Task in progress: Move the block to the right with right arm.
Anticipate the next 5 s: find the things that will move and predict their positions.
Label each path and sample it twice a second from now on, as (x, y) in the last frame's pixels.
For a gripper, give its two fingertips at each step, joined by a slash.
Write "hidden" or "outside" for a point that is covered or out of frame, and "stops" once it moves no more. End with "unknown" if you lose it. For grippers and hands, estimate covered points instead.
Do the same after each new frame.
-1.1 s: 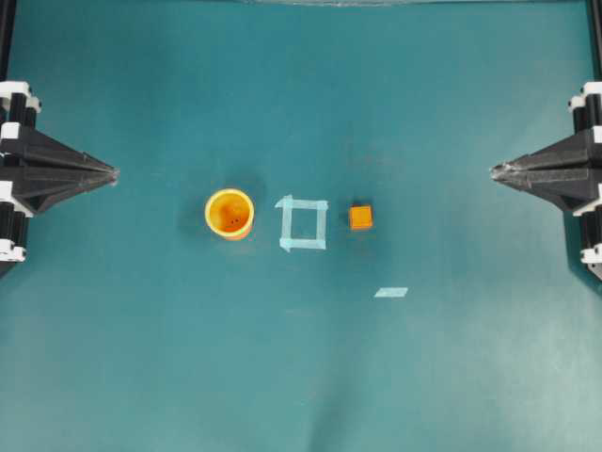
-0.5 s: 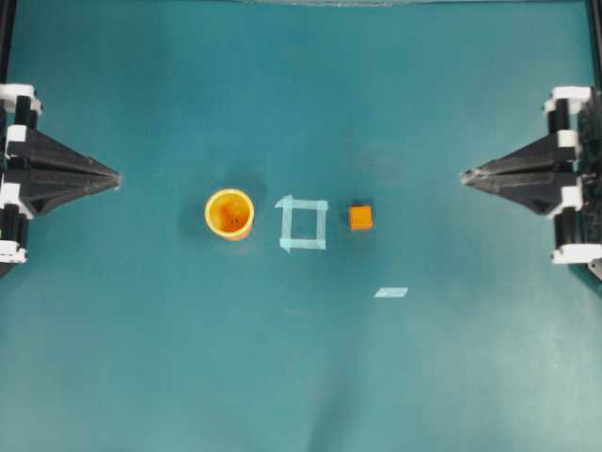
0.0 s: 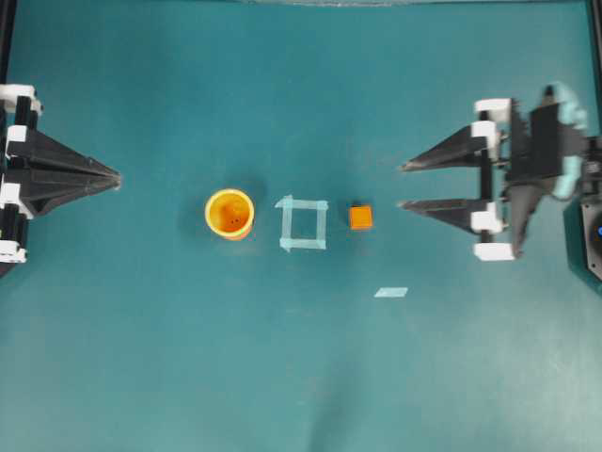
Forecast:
orange block: (361, 218) (361, 217) (362, 215) (362, 212) (375, 209) (407, 206) (457, 207) (523, 206) (561, 208) (587, 210) (595, 211)
robot's right gripper: (407, 221)/(406, 155) (350, 242)/(348, 185) (351, 239)/(351, 186) (356, 236)/(357, 184) (362, 240)/(362, 199) (396, 231)/(395, 185) (454, 231)/(454, 184) (524, 231)/(522, 182) (564, 232)/(561, 183) (590, 233)/(588, 185) (600, 233)/(599, 185)

